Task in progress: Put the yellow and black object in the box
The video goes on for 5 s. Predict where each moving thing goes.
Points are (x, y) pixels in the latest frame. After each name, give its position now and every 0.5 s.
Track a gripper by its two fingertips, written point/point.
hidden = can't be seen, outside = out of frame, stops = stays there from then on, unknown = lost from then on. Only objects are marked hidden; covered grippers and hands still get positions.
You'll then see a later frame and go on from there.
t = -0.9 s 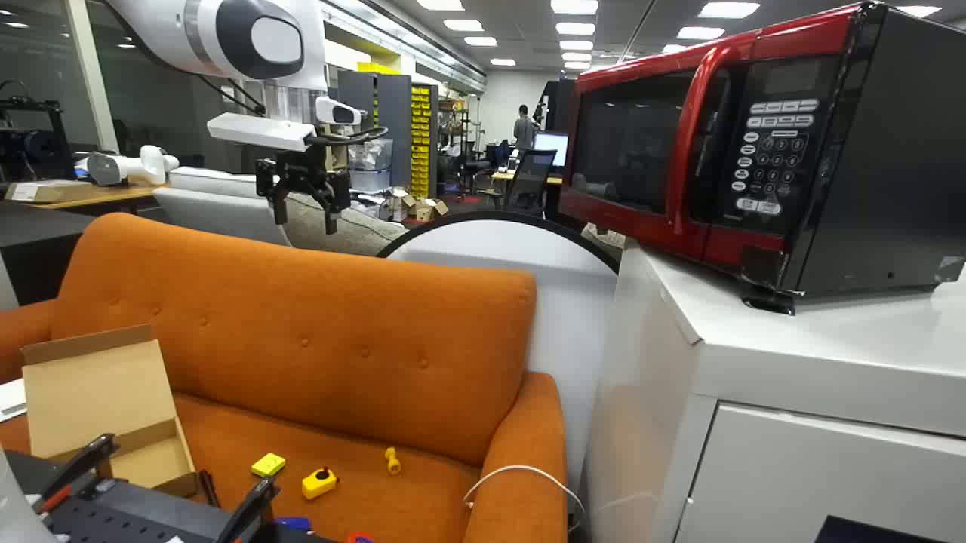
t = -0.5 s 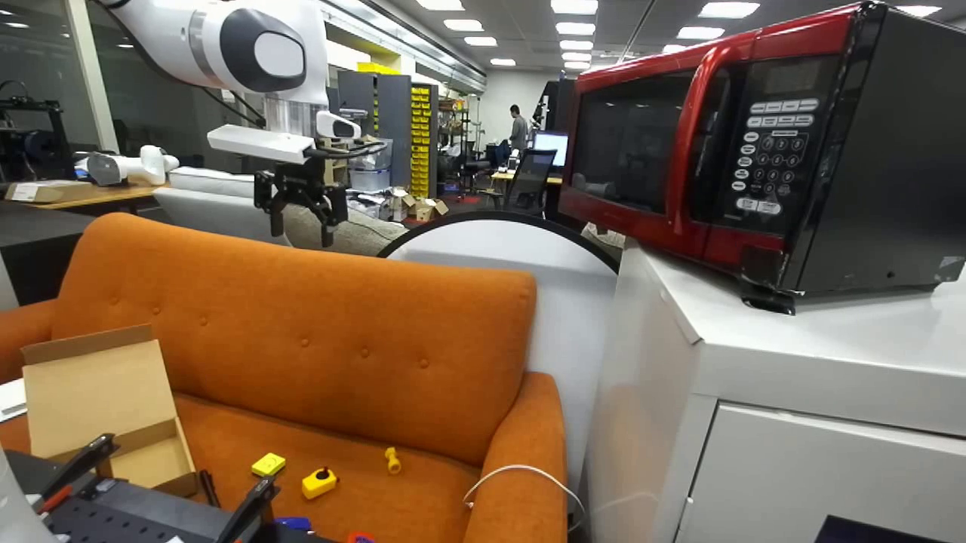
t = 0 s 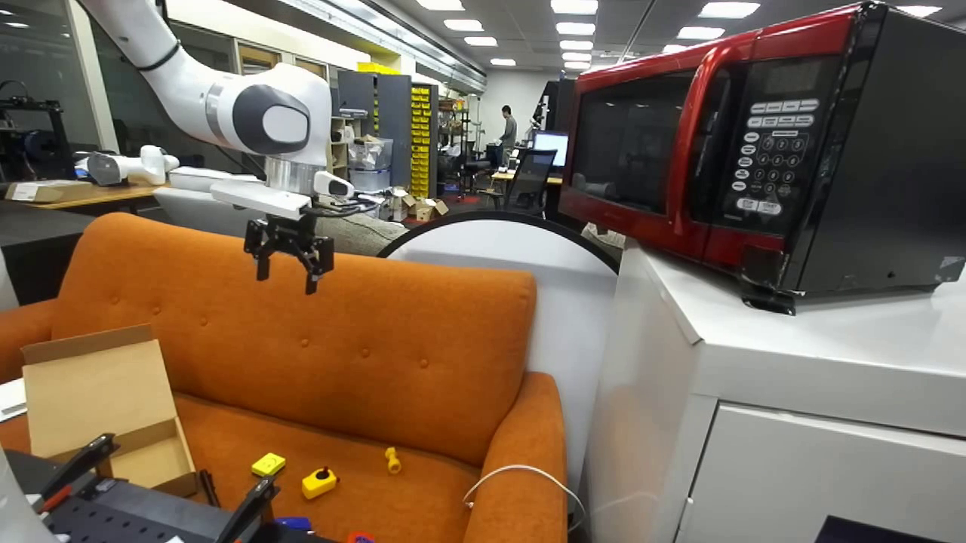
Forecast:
gripper: (311, 292)/(266, 280) (314, 299)/(271, 288) (314, 306)/(271, 294) (323, 347)/(282, 334) (329, 360)/(290, 347) (329, 369)/(291, 356) (343, 407)/(309, 391) (342, 418)/(309, 402) (339, 430)/(306, 413) (333, 470)/(303, 451) (333, 475)/(302, 456)

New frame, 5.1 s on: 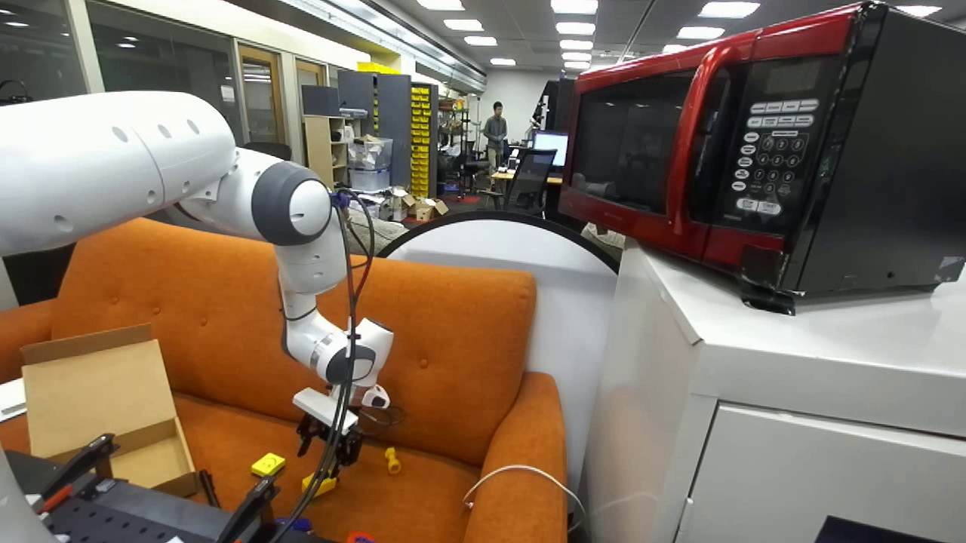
yellow and black tape measure: (318, 483) (318, 483) (318, 483) (318, 483) (318, 483) (321, 476) (256, 464) (186, 452) (133, 445) (128, 451) (123, 458)
gripper: (333, 475)/(302, 456) (332, 477)/(302, 458) (327, 486)/(300, 466) (330, 490)/(305, 470) (331, 491)/(313, 476) (330, 485)/(316, 473) (284, 451)/(266, 439) (203, 443)/(178, 434) (136, 451)/(106, 442) (112, 444)/(82, 438) (146, 426)/(101, 419)

